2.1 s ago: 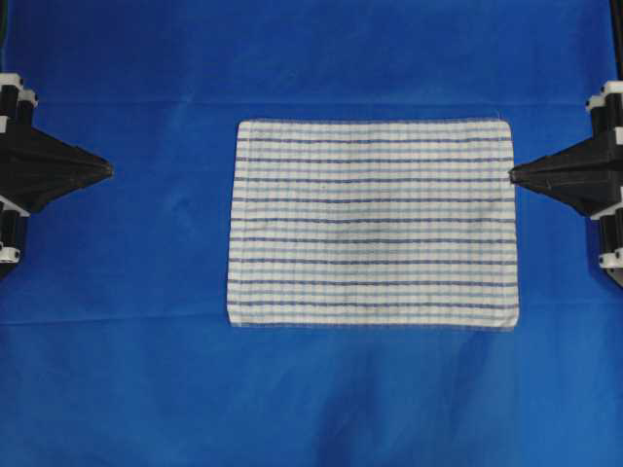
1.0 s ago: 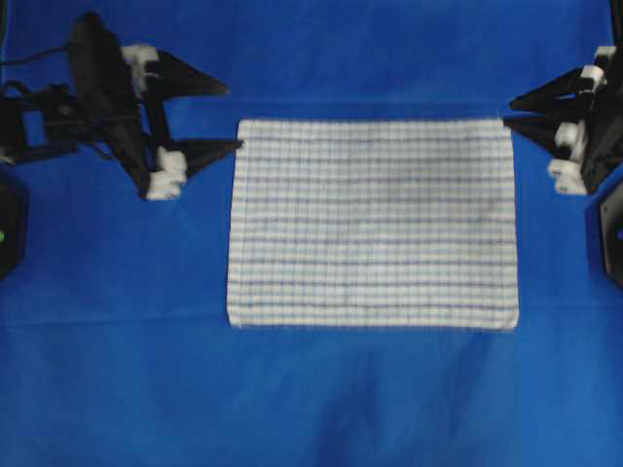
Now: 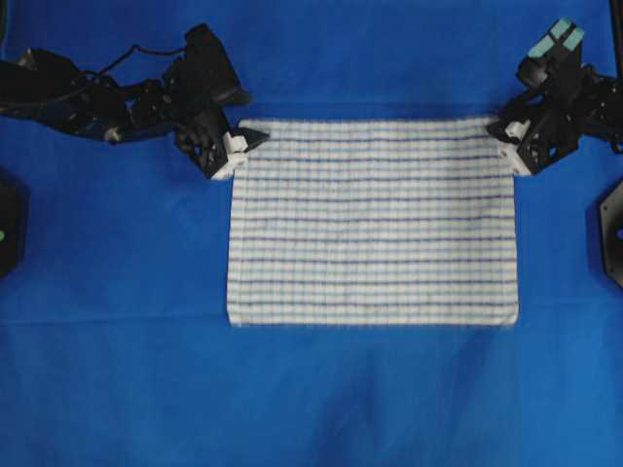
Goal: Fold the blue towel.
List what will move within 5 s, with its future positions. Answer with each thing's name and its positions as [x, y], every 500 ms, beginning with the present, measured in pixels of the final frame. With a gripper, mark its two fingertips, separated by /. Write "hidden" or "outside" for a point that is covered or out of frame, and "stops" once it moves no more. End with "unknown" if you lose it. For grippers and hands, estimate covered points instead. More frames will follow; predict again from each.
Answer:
blue-striped white towel: [374, 223] [374, 220] [375, 217] [375, 228] [373, 251] [372, 259] [371, 268] stops
robot's left gripper: [254, 98]/[272, 139] [264, 126]/[266, 131] [267, 110]/[268, 115] [267, 149]/[268, 154] [254, 223]/[254, 229] [247, 286]/[246, 292] [248, 284]/[247, 298] [252, 249]/[250, 297] [253, 211]/[256, 256] [246, 202]/[253, 244] [246, 221]/[246, 226]
robot's right gripper: [487, 139]/[517, 106] [497, 130]/[509, 117] [500, 111]/[513, 96] [499, 138]/[510, 123] [509, 227]/[514, 208] [520, 292]/[521, 272] [510, 305]/[511, 285] [498, 307]/[504, 255] [493, 247]/[509, 198] [496, 244]/[513, 197] [501, 228]/[507, 212]

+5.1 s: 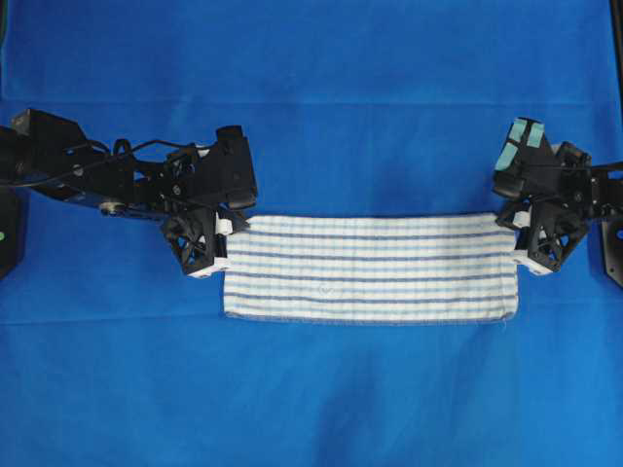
blue-striped white towel: [371, 269] [371, 261] [375, 234] [388, 201] [411, 191] [440, 188] [469, 187] [420, 200] [392, 202] [376, 204] [376, 204]
robot's left gripper: [244, 221]/[245, 226] [246, 213]/[247, 218] [241, 209]/[242, 215] [301, 257]/[301, 264] [395, 305]/[395, 312] [449, 320]/[448, 328] [491, 322]/[491, 329] [401, 317]/[401, 323] [372, 318]/[372, 325] [361, 278]/[363, 340] [317, 215]/[315, 281]
robot's right gripper: [501, 228]/[507, 212] [499, 214]/[505, 197] [519, 194]/[526, 175] [492, 137]/[500, 118] [463, 63]/[475, 46] [449, 32]/[462, 15] [472, 45]/[486, 29] [387, 60]/[397, 45] [362, 64]/[371, 48] [354, 78]/[381, 32] [402, 90]/[429, 34]

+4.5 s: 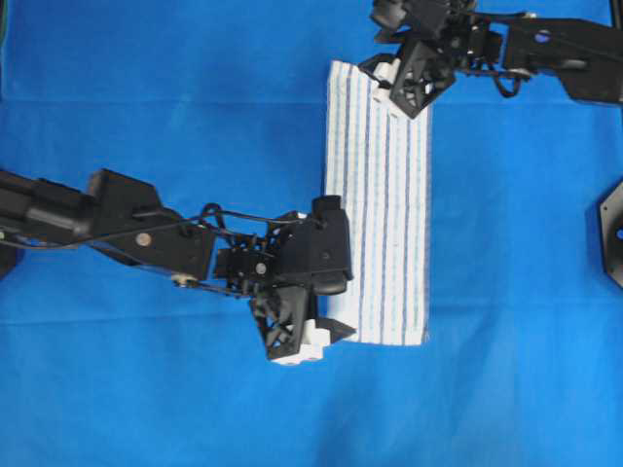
blue-striped white towel: [376, 204] [376, 204] [376, 204] [376, 204] [376, 204] [376, 204] [376, 203] [374, 185] [374, 165] [375, 168] [373, 204]
robot's left gripper: [359, 276]/[360, 338] [315, 210]/[313, 276] [252, 131]/[256, 199] [260, 104]/[269, 169] [316, 43]/[338, 94] [332, 48]/[354, 91] [345, 72]/[348, 77] [346, 57]/[348, 61] [349, 32]/[351, 36] [355, 39]/[357, 44] [333, 137]/[334, 143]
robot's right gripper: [354, 78]/[382, 31] [406, 92]/[433, 36] [469, 138]/[489, 78] [464, 129]/[486, 71] [433, 86]/[463, 41] [413, 93]/[440, 55] [415, 84]/[426, 68] [416, 78]/[427, 63] [419, 48]/[432, 34] [428, 50]/[441, 32] [431, 152]/[439, 131]

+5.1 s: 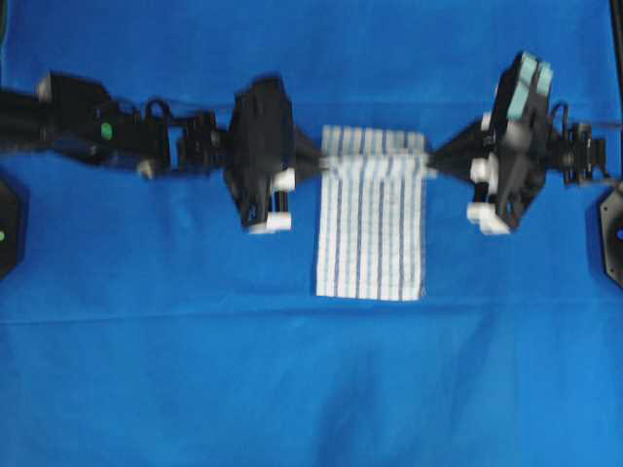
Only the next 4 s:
blue-striped white towel: [372, 213] [371, 224] stops
robot's left gripper: [332, 162]/[332, 168] [324, 231]/[323, 237] [325, 253]/[324, 259] [326, 238]/[323, 262] [292, 210]/[285, 263] [212, 184]/[204, 243] [108, 155]/[104, 215] [87, 149]/[85, 207] [87, 149]/[85, 207]
robot's right gripper: [431, 174]/[438, 153] [428, 243]/[431, 221] [426, 265]/[429, 243] [419, 272]/[423, 240] [432, 262]/[441, 205] [511, 206]/[523, 142] [560, 190]/[571, 127] [558, 196]/[568, 134] [555, 198]/[565, 136]

